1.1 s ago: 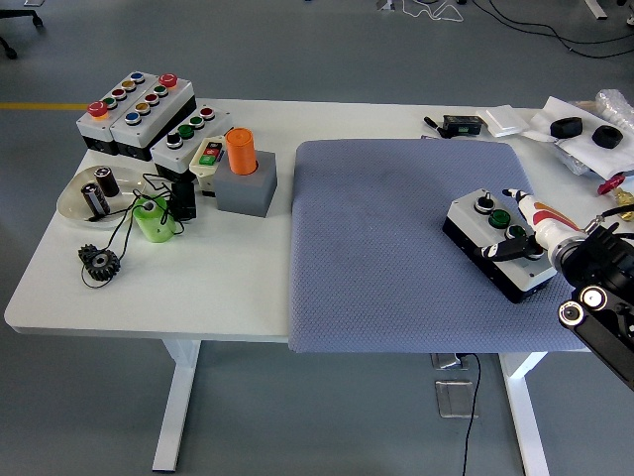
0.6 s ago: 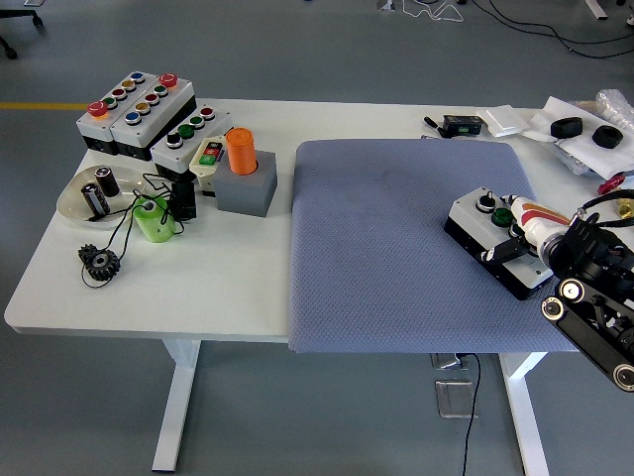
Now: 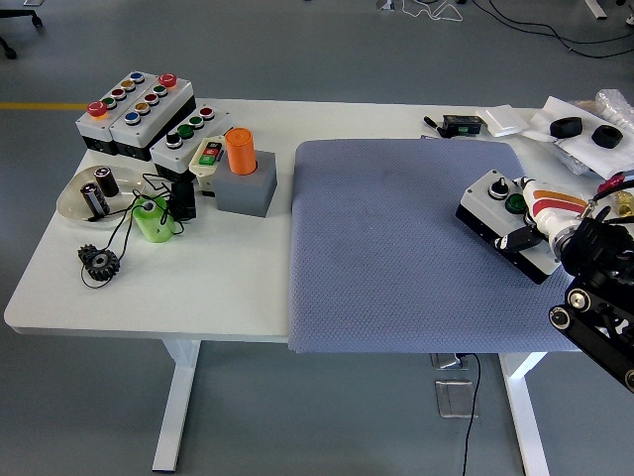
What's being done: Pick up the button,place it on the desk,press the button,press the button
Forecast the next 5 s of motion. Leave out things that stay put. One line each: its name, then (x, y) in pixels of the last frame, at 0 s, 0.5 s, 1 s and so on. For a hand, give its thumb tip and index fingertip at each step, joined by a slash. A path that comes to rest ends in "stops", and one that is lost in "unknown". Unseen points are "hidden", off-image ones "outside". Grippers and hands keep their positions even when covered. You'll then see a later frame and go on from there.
white and black four-button control box: (516, 226) (460, 212) (436, 252) (445, 268) (453, 274) stops
white five-fingered robot hand: (494, 244)/(515, 181) (446, 241)/(438, 170) (429, 282)/(395, 219) (437, 296)/(403, 235) (440, 302)/(415, 236) (452, 291)/(425, 215) (476, 240)/(465, 161) (490, 262)/(481, 229) (491, 276)/(484, 252) (497, 281)/(491, 257) (492, 279)/(486, 256)

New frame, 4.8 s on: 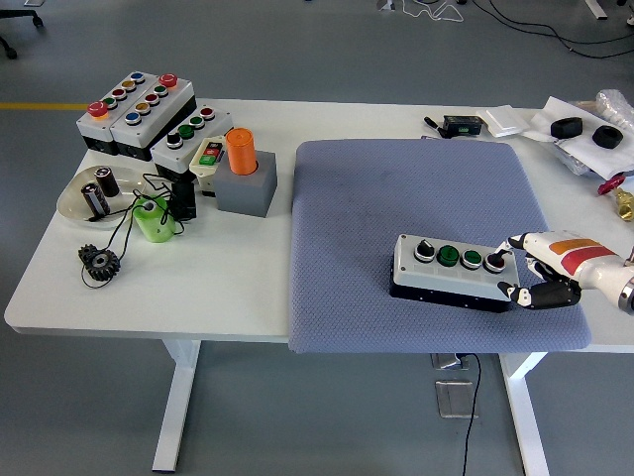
white five-fingered robot hand: (498, 285)/(493, 260) (481, 272)/(474, 251) (476, 273)/(470, 254) (473, 272)/(469, 254) (505, 211)/(501, 191) (587, 126)/(591, 106) (619, 166)/(625, 149) (624, 201)/(610, 169) (615, 212)/(595, 179) (612, 219)/(588, 186) (614, 220)/(590, 186)

